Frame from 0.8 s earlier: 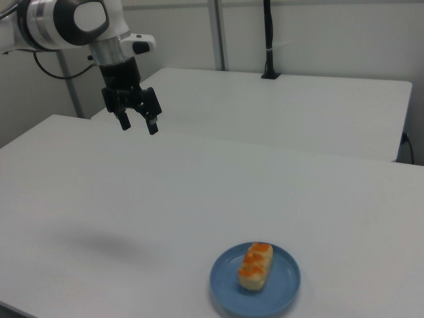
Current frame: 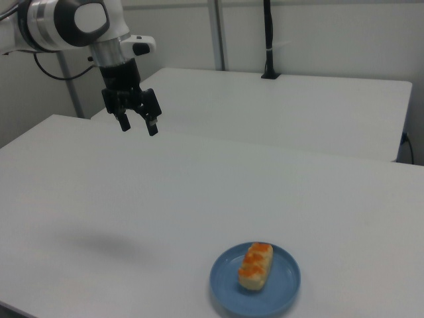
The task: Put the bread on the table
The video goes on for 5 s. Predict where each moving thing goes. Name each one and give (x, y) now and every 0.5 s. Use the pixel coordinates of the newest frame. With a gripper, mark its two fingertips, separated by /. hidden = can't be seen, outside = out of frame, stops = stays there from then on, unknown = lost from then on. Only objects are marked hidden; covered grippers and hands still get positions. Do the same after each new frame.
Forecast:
toasted bread loaf: (256, 266) (256, 266) (256, 266) (256, 266) (256, 266) (256, 266) (256, 244) (257, 218) (262, 205) stops
black robot gripper: (126, 130)/(153, 134) (160, 164)/(190, 171) (193, 199)/(228, 208) (225, 233)/(263, 244) (238, 255)/(272, 264) (245, 264)/(271, 271) (245, 241)/(266, 248) (247, 215)/(267, 221) (254, 199)/(270, 205) (242, 182)/(265, 188) (235, 171)/(262, 178)

